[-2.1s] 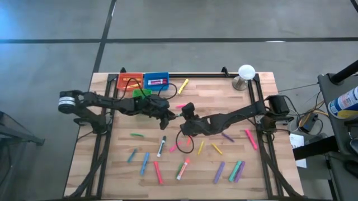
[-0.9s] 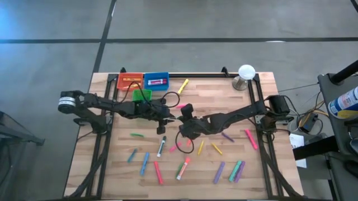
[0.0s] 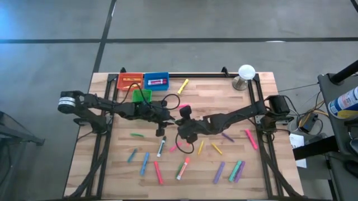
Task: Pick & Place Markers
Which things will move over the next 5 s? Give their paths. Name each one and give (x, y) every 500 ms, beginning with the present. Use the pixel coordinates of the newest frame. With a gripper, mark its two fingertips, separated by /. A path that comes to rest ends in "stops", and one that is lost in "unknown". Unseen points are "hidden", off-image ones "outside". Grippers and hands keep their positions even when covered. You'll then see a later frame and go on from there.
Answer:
robot's left gripper: (175, 120)/(174, 124) (176, 121)/(176, 125) (176, 124)/(176, 126) (174, 126)/(174, 128) (174, 125)/(174, 127) (177, 124)/(177, 126) (178, 122)/(178, 125) (180, 120)/(180, 123) (169, 97)/(170, 99) (159, 78)/(160, 79) (158, 75)/(159, 77)
robot's right gripper: (177, 122)/(177, 121) (176, 123)/(176, 121) (175, 123)/(175, 121) (179, 123)/(179, 122) (179, 130)/(179, 127) (178, 130)/(179, 123) (176, 127)/(176, 125) (175, 126)/(175, 125) (179, 127)/(180, 121) (180, 125)/(180, 125) (180, 125)/(180, 125)

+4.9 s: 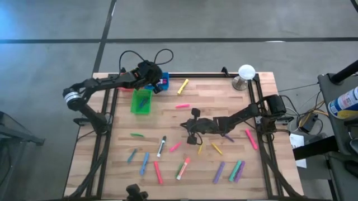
robot's left gripper: (158, 74)/(158, 76) (158, 75)/(159, 77) (157, 75)/(158, 76) (156, 74)/(157, 76) (156, 74)/(157, 76) (158, 73)/(159, 75) (159, 73)/(160, 75) (159, 73)/(160, 75) (158, 74)/(161, 79) (160, 82)/(162, 86) (168, 100)/(168, 100)
robot's right gripper: (180, 125)/(180, 125) (180, 126)/(180, 126) (181, 126)/(181, 126) (181, 127)/(181, 126) (181, 127)/(181, 127) (181, 127)/(181, 127) (181, 127)/(181, 127) (181, 127)/(181, 127) (181, 127)/(181, 127) (182, 126)/(182, 126) (191, 120)/(191, 120)

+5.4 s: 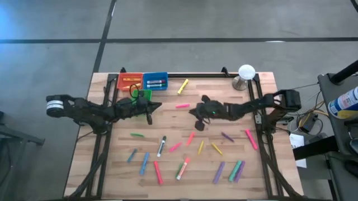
small pink marker: (182, 106) (182, 108) (181, 111) (180, 114) (174, 119) (170, 117) (168, 116) hidden (145, 102) stops
robot's left gripper: (162, 104)/(162, 104) (162, 106)/(162, 106) (162, 107)/(162, 107) (166, 111)/(167, 113) (171, 118)/(171, 121) (170, 119)/(171, 121) (156, 102)/(156, 103) (141, 99)/(142, 100) (139, 98)/(140, 100) (156, 102)/(156, 102) (155, 107)/(155, 107)
robot's right gripper: (189, 112)/(189, 111) (187, 108)/(188, 104) (185, 108)/(185, 108) (182, 116)/(182, 116) (178, 116)/(178, 116) (177, 118)/(177, 117) (183, 115)/(183, 111) (189, 113)/(189, 112) (193, 115)/(193, 115) (206, 128)/(206, 127) (218, 144)/(219, 140)

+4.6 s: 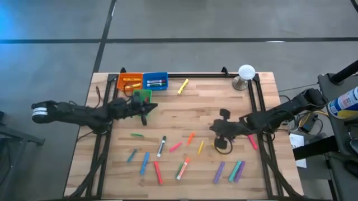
small yellow marker: (216, 149) (216, 149) (219, 151) (206, 146) (192, 141) (185, 137) (182, 134) (181, 132) (180, 130) (180, 129) hidden
robot's left gripper: (157, 104)/(157, 104) (155, 107)/(155, 107) (157, 107)/(157, 108) (163, 108)/(164, 110) (169, 114)/(169, 117) (174, 126)/(174, 129) (180, 129)/(179, 132) (178, 131)/(177, 135) (180, 127)/(179, 131) (182, 129)/(182, 131) (164, 101)/(165, 103)
robot's right gripper: (210, 129)/(210, 129) (219, 146)/(221, 142) (220, 153)/(222, 150) (220, 153)/(220, 151) (201, 146)/(201, 145) (182, 135)/(182, 134) (181, 134)/(181, 133) (181, 133)/(181, 131) (181, 133)/(181, 132) stops

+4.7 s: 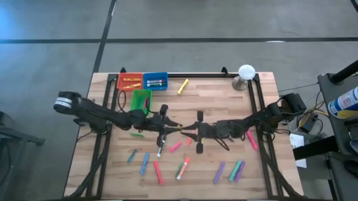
small yellow marker: (180, 128) hidden hidden (143, 102) (143, 102) (143, 102) (143, 102) (143, 102) (143, 102) hidden hidden
robot's left gripper: (181, 124)/(181, 126) (148, 90)/(149, 91) (141, 95)/(142, 96) (138, 99)/(141, 102) (139, 123)/(141, 125) (132, 146)/(134, 148) (134, 150)/(136, 153) (136, 151)/(138, 153) (136, 141)/(137, 142) (142, 102)/(143, 103) (144, 97)/(144, 98)

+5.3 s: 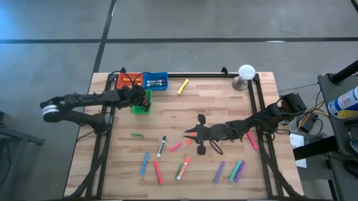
large purple marker: (219, 173) (219, 173) (219, 173) (219, 173) (219, 173) (219, 173) (209, 165) (191, 142) (184, 136) (182, 136) (178, 132)
robot's left gripper: (142, 96)/(144, 97) (151, 95)/(152, 95) (154, 106)/(154, 106) (153, 107)/(153, 107) (153, 107)/(153, 107) (153, 107)/(153, 107) (155, 112)/(155, 112) (164, 122)/(164, 124) (178, 128)/(178, 131) (181, 132)/(182, 135) (182, 129)/(183, 133)
robot's right gripper: (184, 136)/(185, 133) (184, 136)/(184, 131) (187, 118)/(188, 112) (213, 141)/(213, 133) (226, 167)/(224, 158) (224, 167)/(222, 161) (217, 161)/(217, 160) (199, 137)/(199, 136) (192, 127)/(191, 126) (189, 125)/(188, 124) (185, 126)/(184, 124)

